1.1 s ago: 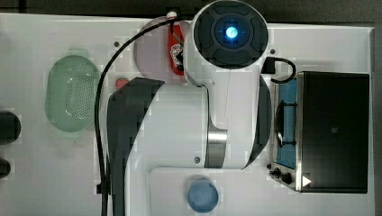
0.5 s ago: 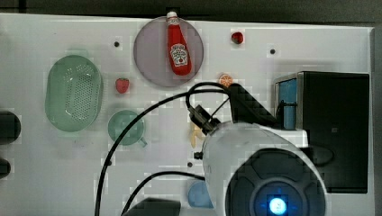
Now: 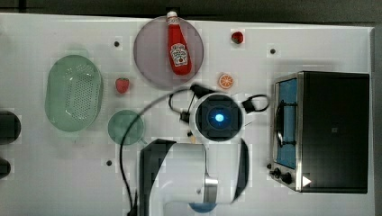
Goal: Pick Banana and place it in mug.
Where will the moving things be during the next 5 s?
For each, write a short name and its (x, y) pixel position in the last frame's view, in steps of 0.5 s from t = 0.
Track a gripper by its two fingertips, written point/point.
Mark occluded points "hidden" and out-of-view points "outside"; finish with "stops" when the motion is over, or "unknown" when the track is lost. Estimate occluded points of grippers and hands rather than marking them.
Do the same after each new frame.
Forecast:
peeled yellow toy banana: (198, 133) hidden hidden hidden hidden hidden hidden (132, 136) (123, 134) (128, 129) (124, 125)
gripper: (222, 132)/(193, 122) (215, 138)/(191, 144) (206, 130)/(185, 139) (206, 128)/(197, 132) (212, 127)/(202, 131) (216, 124)/(202, 130) (180, 127)/(164, 132) (128, 148)/(114, 151) (121, 139)/(107, 140) (135, 139)/(112, 141) (134, 130)/(106, 132)

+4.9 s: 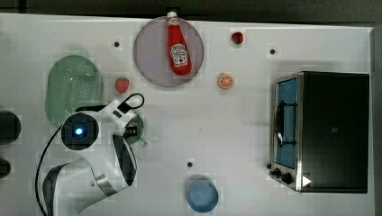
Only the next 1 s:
gripper: (132, 133)/(104, 135) (146, 117)/(114, 115) (216, 126)/(176, 110)

